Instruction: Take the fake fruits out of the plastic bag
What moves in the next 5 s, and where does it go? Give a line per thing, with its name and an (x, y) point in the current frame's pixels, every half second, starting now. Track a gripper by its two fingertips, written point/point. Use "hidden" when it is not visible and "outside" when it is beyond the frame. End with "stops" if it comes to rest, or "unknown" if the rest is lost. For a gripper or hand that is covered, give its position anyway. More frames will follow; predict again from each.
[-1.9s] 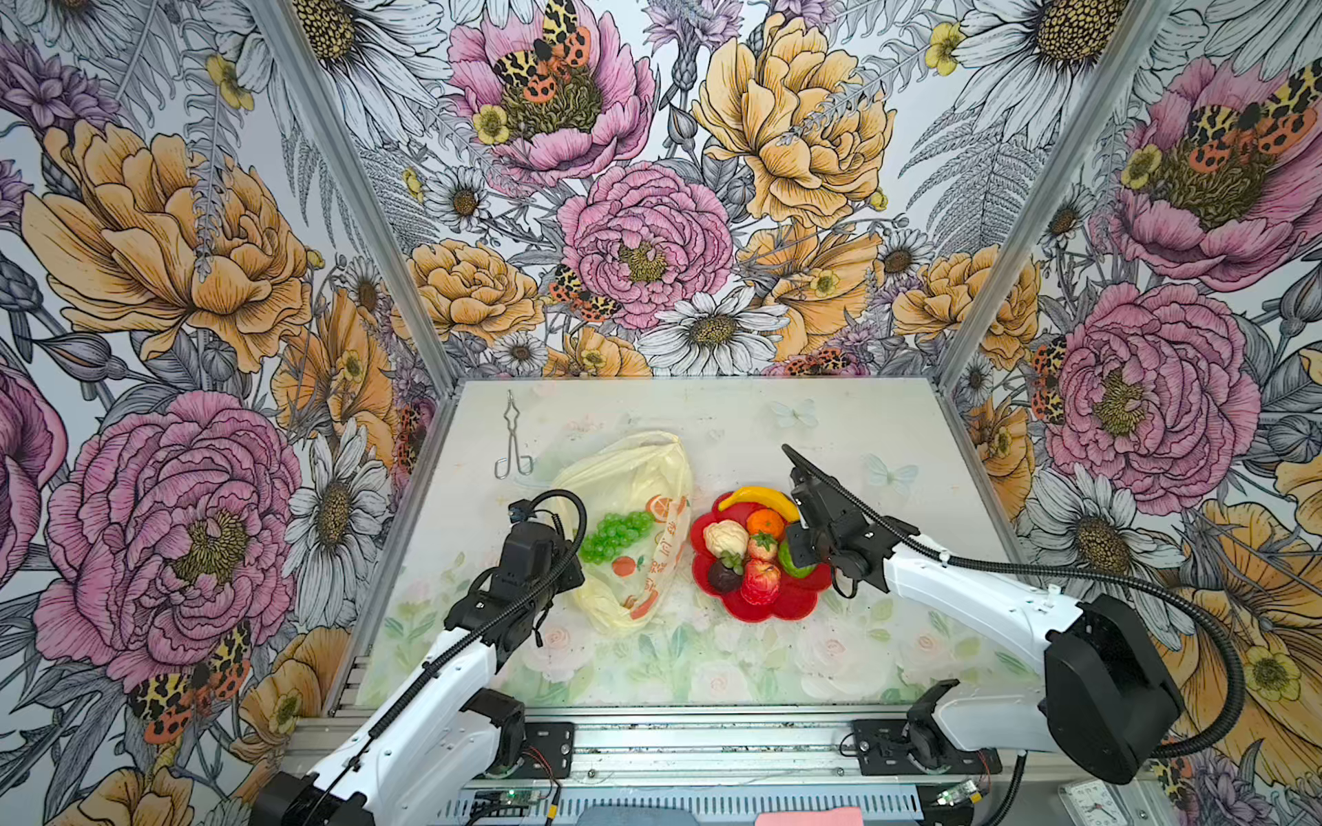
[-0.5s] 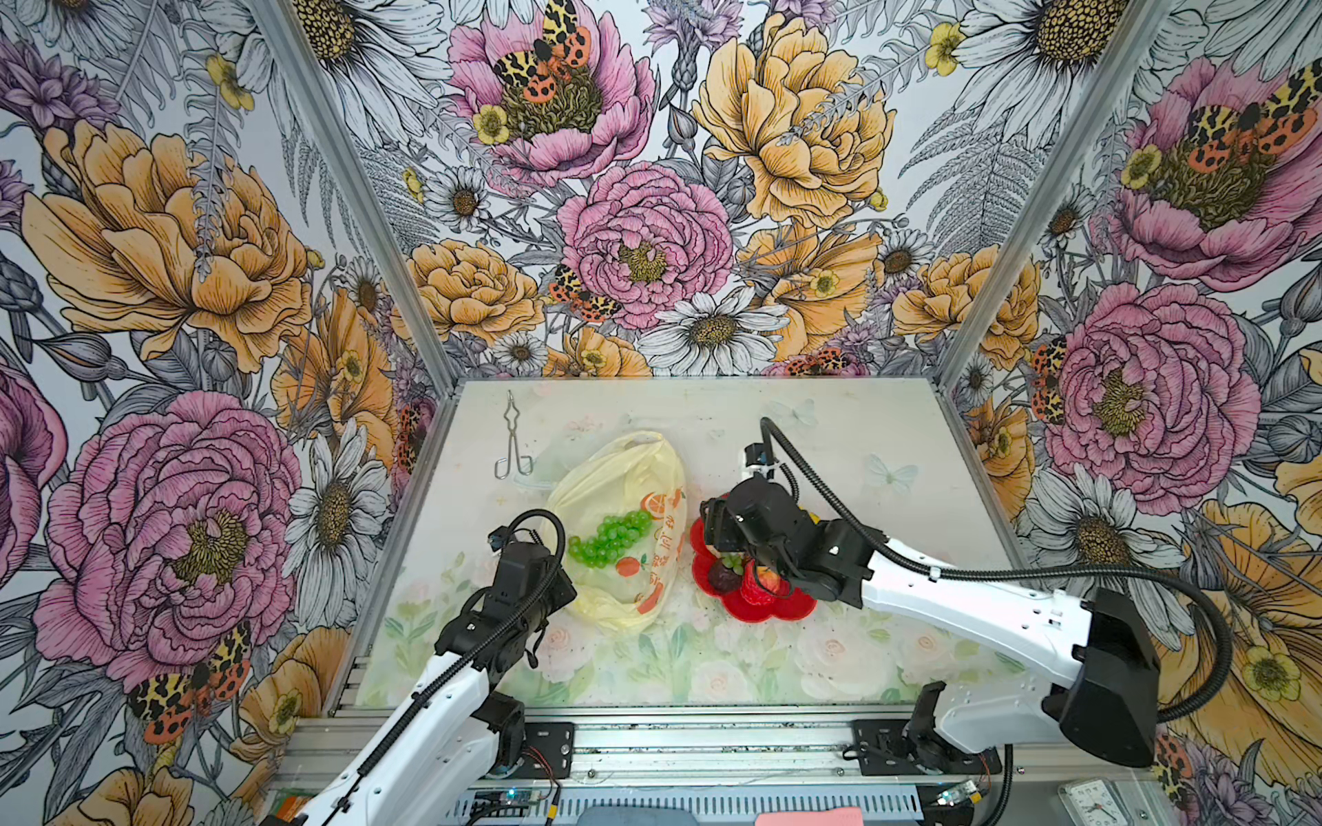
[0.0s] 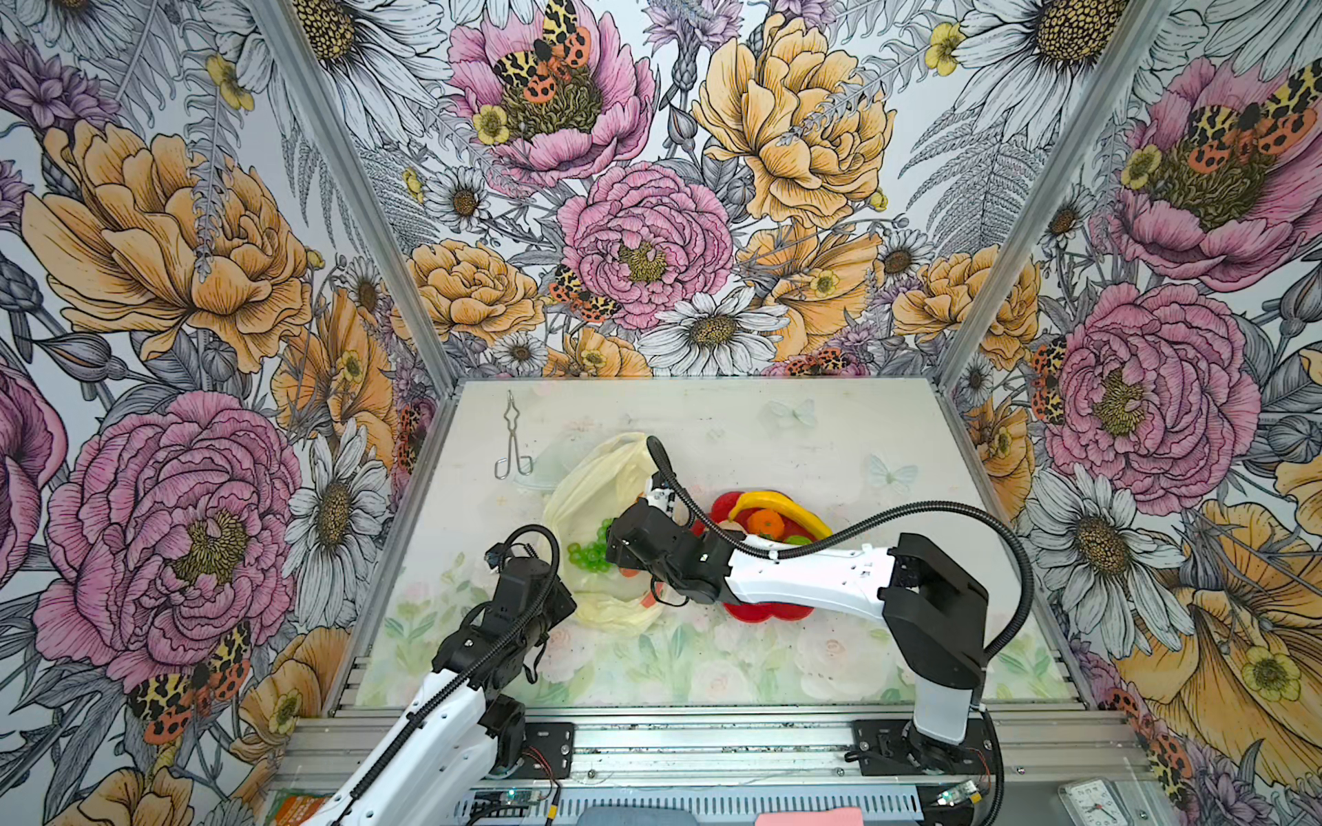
green grape bunch: (607, 543) (606, 546) (605, 547) (605, 546) (605, 544) (609, 543) (618, 543) (640, 507) (715, 522) (784, 548) (777, 565)
robot's right gripper: (609, 529)/(649, 535) (601, 524)/(639, 536) (593, 523)/(637, 541) (596, 517)/(627, 532) (600, 519)/(610, 524) (610, 522)/(617, 525) (613, 516)/(619, 516) (637, 480)/(642, 479) (730, 496)/(735, 496) (788, 522)/(793, 523) (785, 545)/(789, 548)

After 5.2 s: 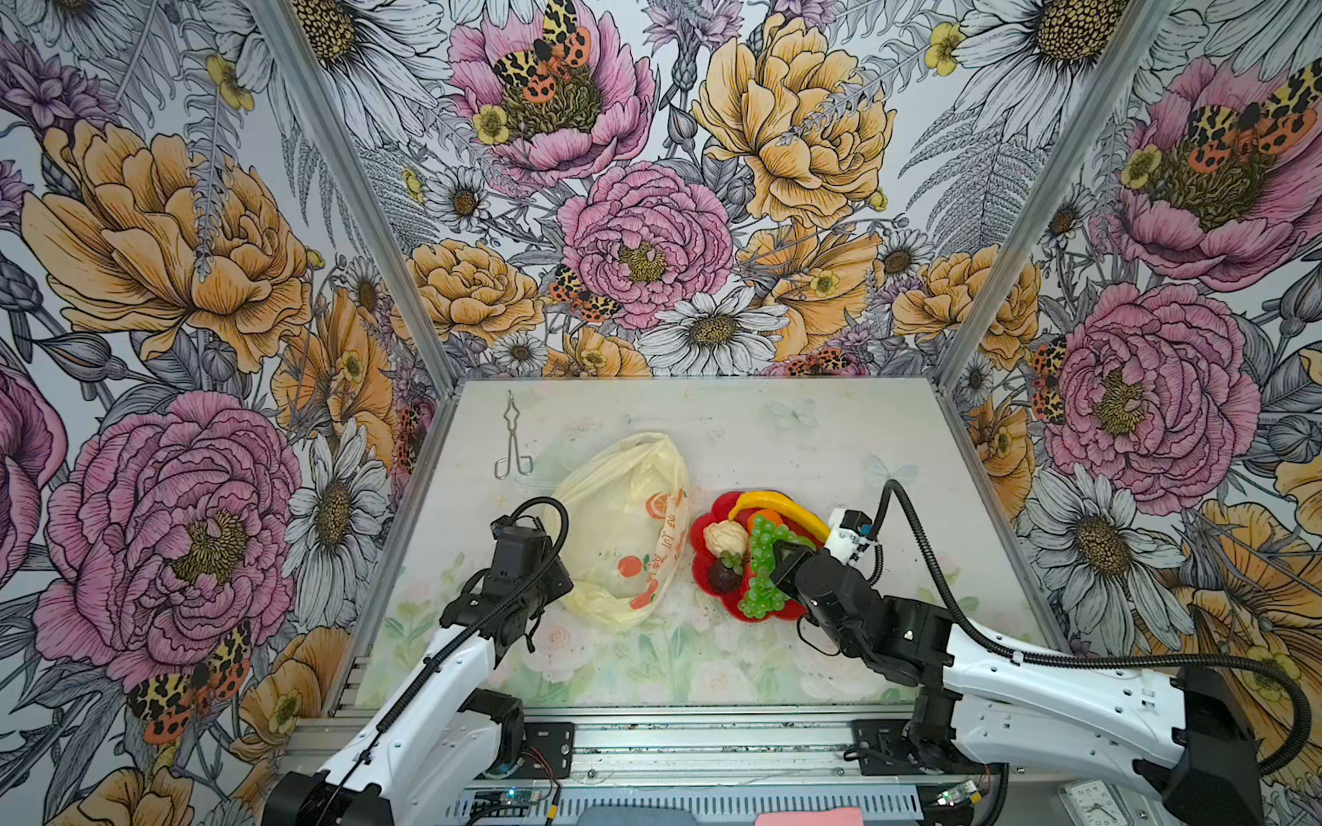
green grape bunch: (768, 568) (779, 582) (783, 584) (784, 590) (786, 597) (788, 597) (791, 596) (791, 593) stops
robot's right gripper: (776, 546)/(779, 548) (797, 568)/(799, 572) (806, 570)/(810, 577) (809, 563)/(820, 588) (794, 550)/(820, 584) (784, 541)/(829, 571) (783, 547)/(831, 572) (756, 541)/(805, 560) (756, 547)/(810, 561) (751, 549)/(807, 553) (738, 566)/(794, 554)

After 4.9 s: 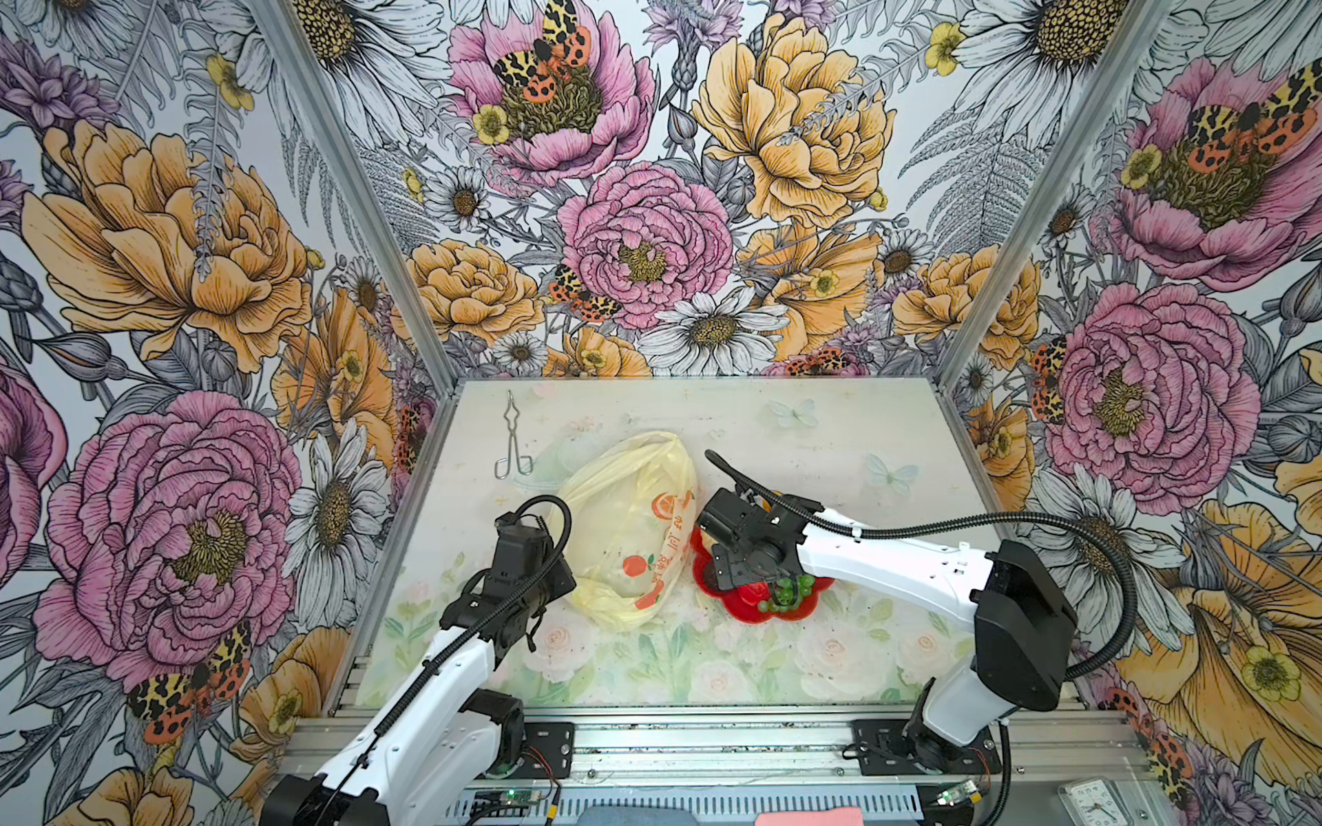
green grape bunch: (787, 584) (787, 584) (787, 576) (790, 566) (792, 555) (793, 553) (789, 556) (783, 558) stops
robot's left gripper: (560, 567)/(560, 567) (560, 567)/(560, 567) (560, 568)/(560, 568) (560, 568)/(560, 568) (560, 568)/(560, 568) (560, 568)/(560, 568) (560, 568)/(560, 568) (551, 581)/(581, 565) (572, 535)/(612, 521) (696, 507)/(733, 499) (751, 506)/(785, 499)
robot's right gripper: (731, 566)/(787, 555) (751, 568)/(806, 552) (759, 572)/(809, 545) (757, 572)/(798, 538) (771, 573)/(811, 541) (756, 571)/(809, 549) (751, 568)/(798, 540) (740, 559)/(786, 545) (745, 550)/(788, 543) (748, 555)/(785, 549) (746, 563)/(783, 552)

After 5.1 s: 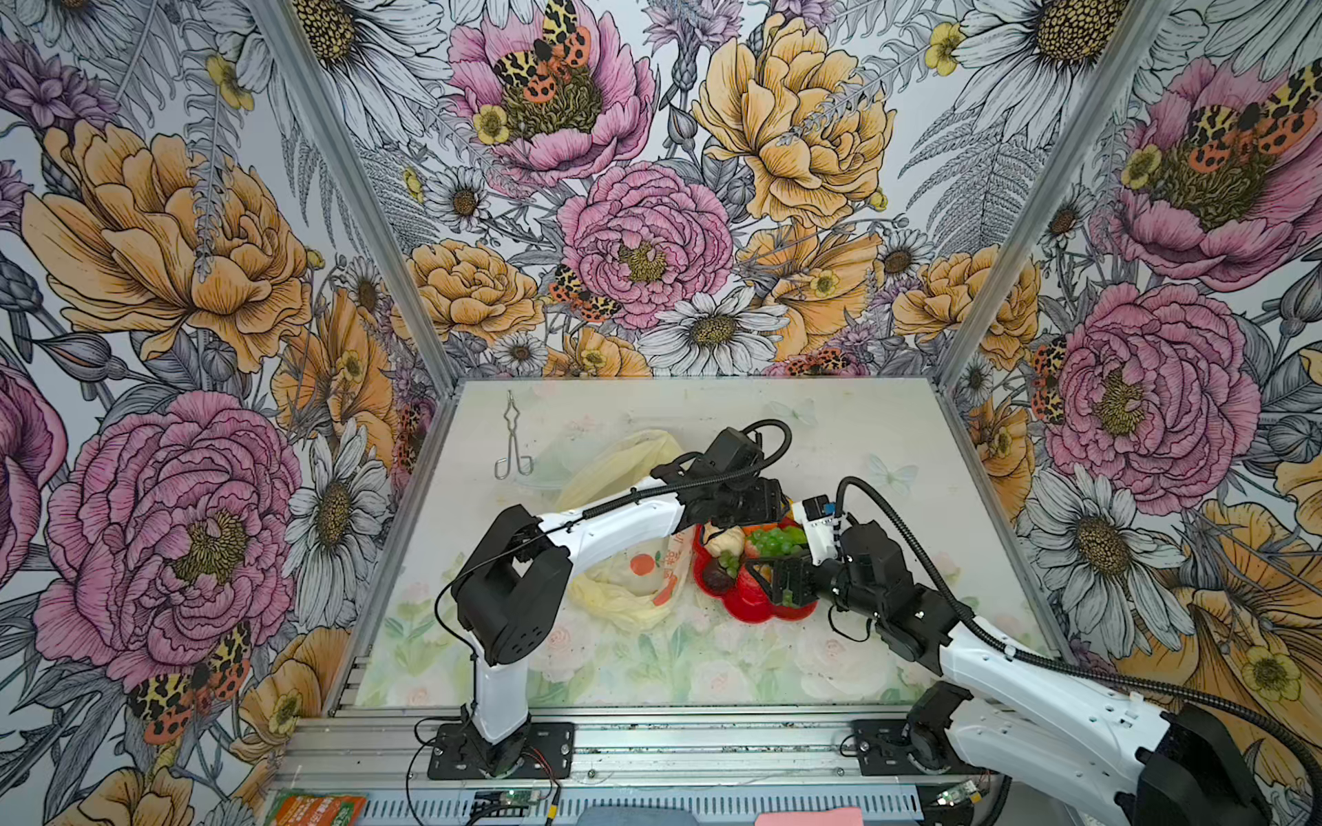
robot's left gripper: (755, 513)/(790, 508) (760, 535)/(790, 536) (760, 535)/(789, 536) (756, 532)/(784, 533) (739, 526)/(767, 525) (712, 517)/(740, 514) (705, 518)/(740, 519) (718, 513)/(750, 522) (738, 522)/(768, 539) (754, 516)/(790, 540) (777, 513)/(792, 522)
robot's right gripper: (746, 563)/(784, 552) (751, 559)/(792, 548) (754, 550)/(800, 539) (755, 552)/(800, 541) (752, 554)/(803, 536) (746, 561)/(796, 537) (751, 524)/(796, 524) (748, 521)/(788, 524) stops

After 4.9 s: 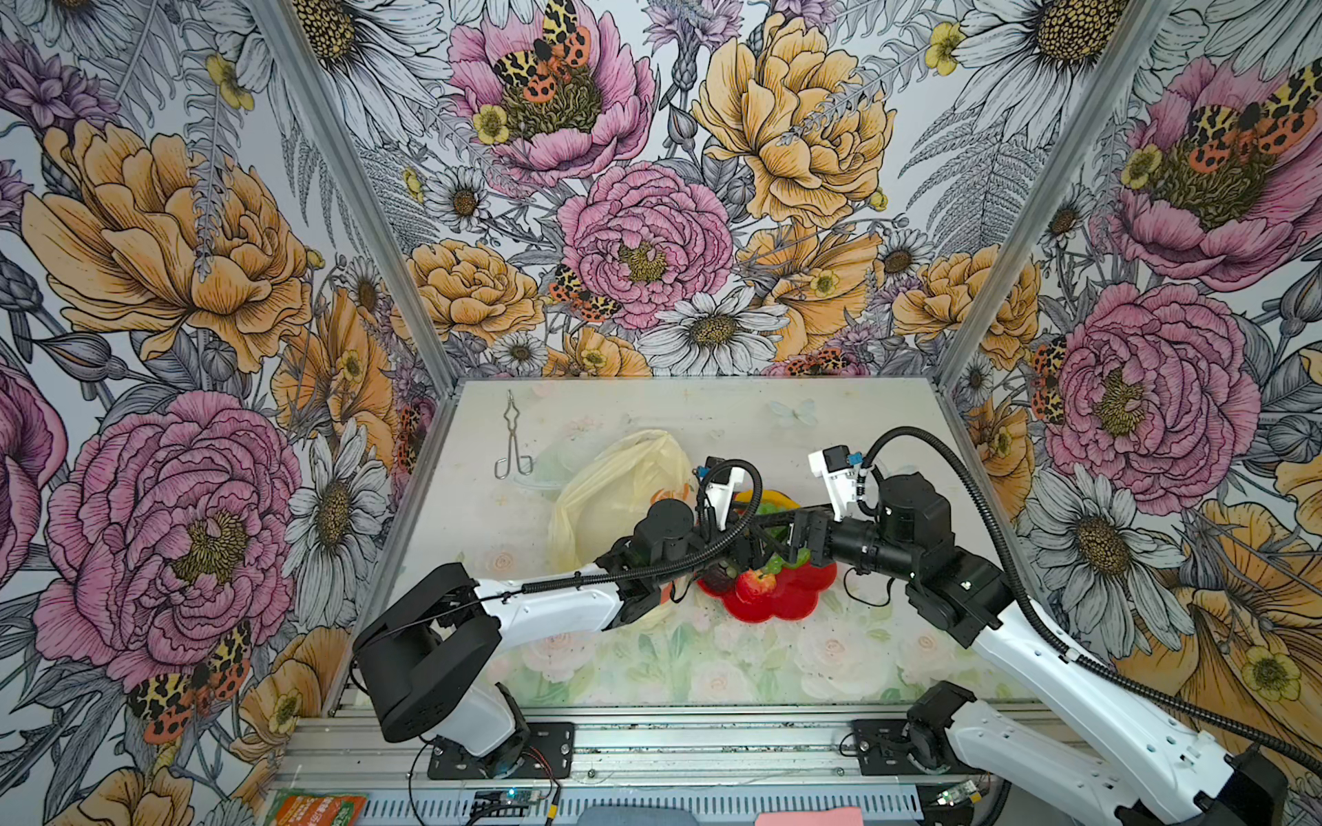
green grape bunch: (766, 543) (768, 545) (770, 546) (785, 550) (799, 559) (786, 564) (778, 561) (770, 557) (766, 555) stops
robot's left gripper: (772, 511)/(795, 526) (778, 518)/(788, 523) (773, 517)/(781, 520) (784, 526)/(791, 529) (817, 545)/(826, 549) (802, 551)/(822, 560) (778, 538)/(817, 555) (746, 522)/(797, 533) (735, 531)/(786, 541) (735, 516)/(787, 539) (699, 501)/(754, 517)
robot's right gripper: (750, 521)/(779, 517) (751, 516)/(784, 514) (751, 510)/(789, 508) (784, 501)/(832, 506) (859, 489)/(916, 506) (864, 494)/(921, 512) (861, 495)/(920, 513) (855, 497)/(913, 514) (844, 507)/(901, 523) stops

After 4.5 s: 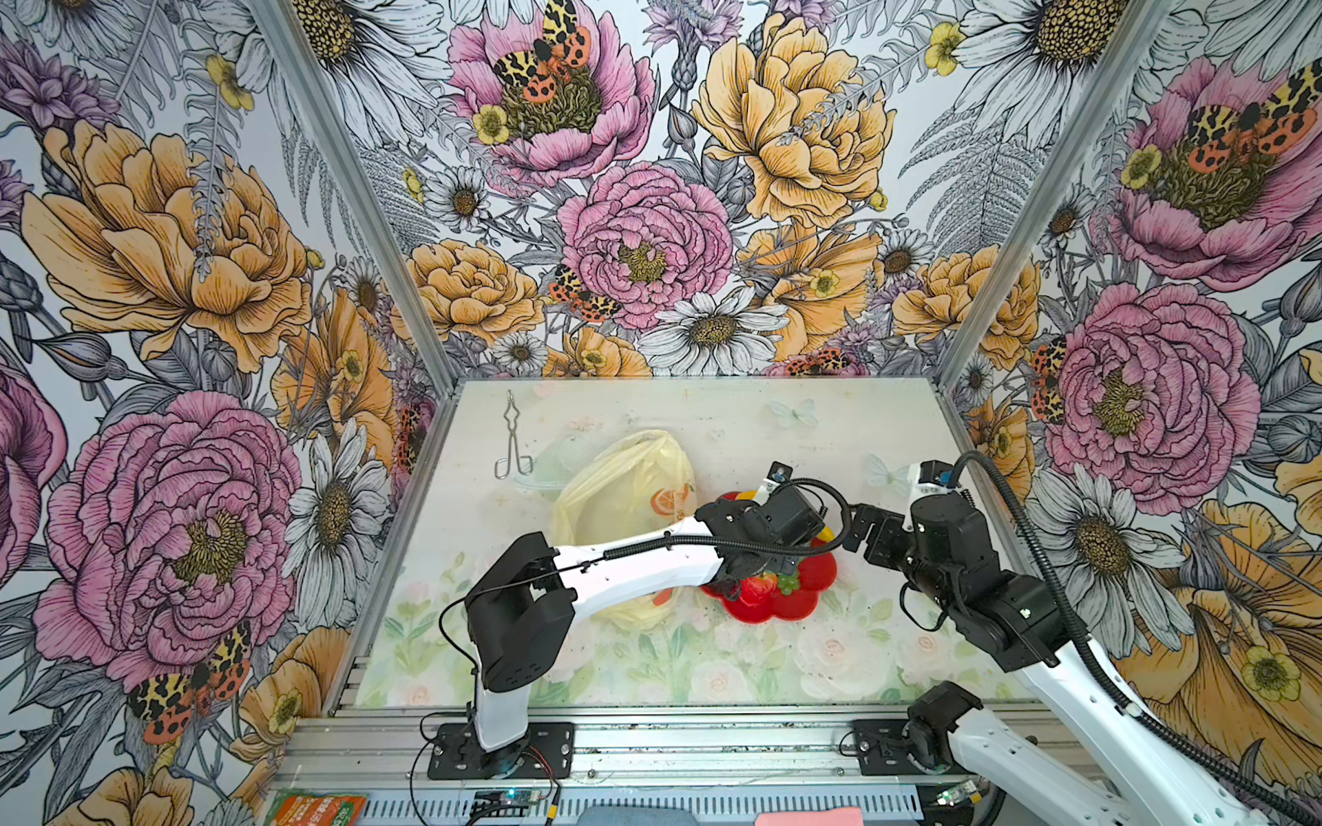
green grape bunch: (764, 553) (759, 553) (755, 552) (752, 551) (753, 551) (754, 551) (745, 552) (730, 554) stops
pale yellow plastic bag: (624, 529) (624, 529) (624, 529) (639, 515) (676, 483) (709, 454) stops
red flower-shaped bowl: (762, 555) (762, 555) (762, 555) (762, 555) (762, 555) (762, 555) (755, 557) (742, 558) stops
round green fruit: hidden hidden hidden (791, 543) (791, 543) (791, 543) (784, 544) (771, 546) stops
robot's left gripper: (735, 516)/(787, 539) (699, 501)/(754, 516) (518, 492)/(574, 476) (528, 535)/(575, 511) (592, 514)/(633, 492) (644, 407)/(683, 392) (583, 410)/(630, 396) (510, 503)/(555, 478) (476, 512)/(525, 485) (478, 508)/(530, 494) (495, 489)/(545, 482)
robot's right gripper: (843, 510)/(900, 525) (844, 512)/(901, 527) (866, 520)/(930, 530) (867, 517)/(926, 534) (827, 530)/(873, 554) (808, 538)/(847, 565) (787, 533)/(822, 559) (747, 541)/(784, 560) (782, 538)/(828, 549) (860, 508)/(920, 516) (859, 493)/(915, 496)

